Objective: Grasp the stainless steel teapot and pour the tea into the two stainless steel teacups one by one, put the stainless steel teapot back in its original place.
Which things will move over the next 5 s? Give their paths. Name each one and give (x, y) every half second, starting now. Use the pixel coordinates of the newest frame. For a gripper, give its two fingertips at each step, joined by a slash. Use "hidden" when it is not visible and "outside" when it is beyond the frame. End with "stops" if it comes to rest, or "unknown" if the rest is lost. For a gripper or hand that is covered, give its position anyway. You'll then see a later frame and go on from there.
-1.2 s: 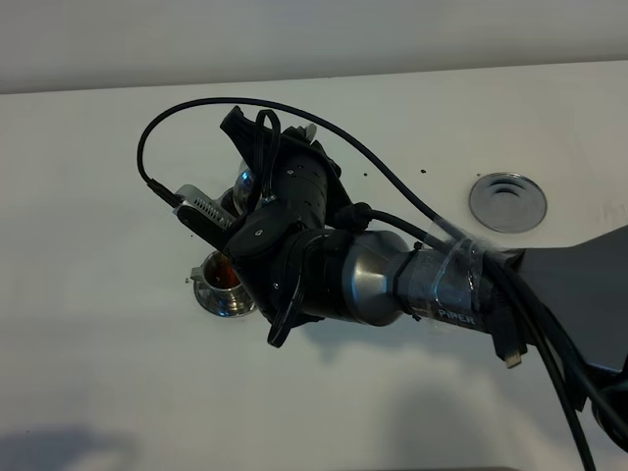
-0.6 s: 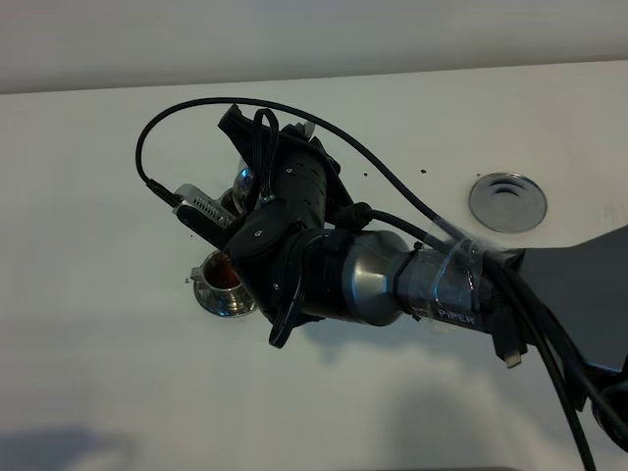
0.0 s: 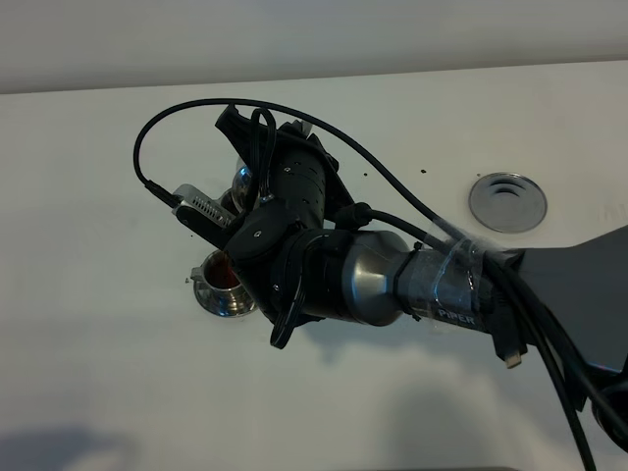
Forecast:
stainless steel teapot: (269, 173) (269, 173) (266, 174) (276, 185) (294, 203) (366, 155) (463, 139) (501, 152) (515, 152) (512, 160) (513, 169)
black robot gripper: (293, 139)/(304, 133) (293, 139)/(304, 133) (289, 140)/(300, 134) (306, 160)/(316, 152) (335, 196)/(342, 185) (406, 174)/(416, 164) (508, 173)/(519, 164) (541, 191)/(553, 182) (549, 196)/(560, 187) (545, 205)/(556, 196) (545, 212)/(557, 203)

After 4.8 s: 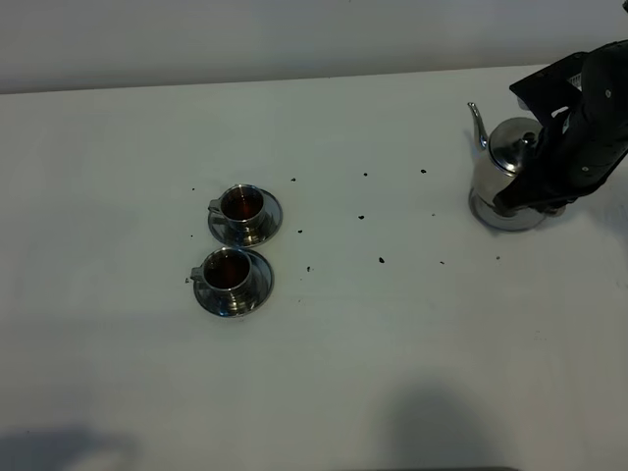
stainless steel teapot: (512, 167) (515, 173) (517, 178) stops
black robot gripper: (545, 211)/(556, 202) (546, 215)/(558, 206) (548, 218)/(560, 209) (548, 220)/(560, 212) (543, 223)/(572, 208) outside outside outside outside outside outside

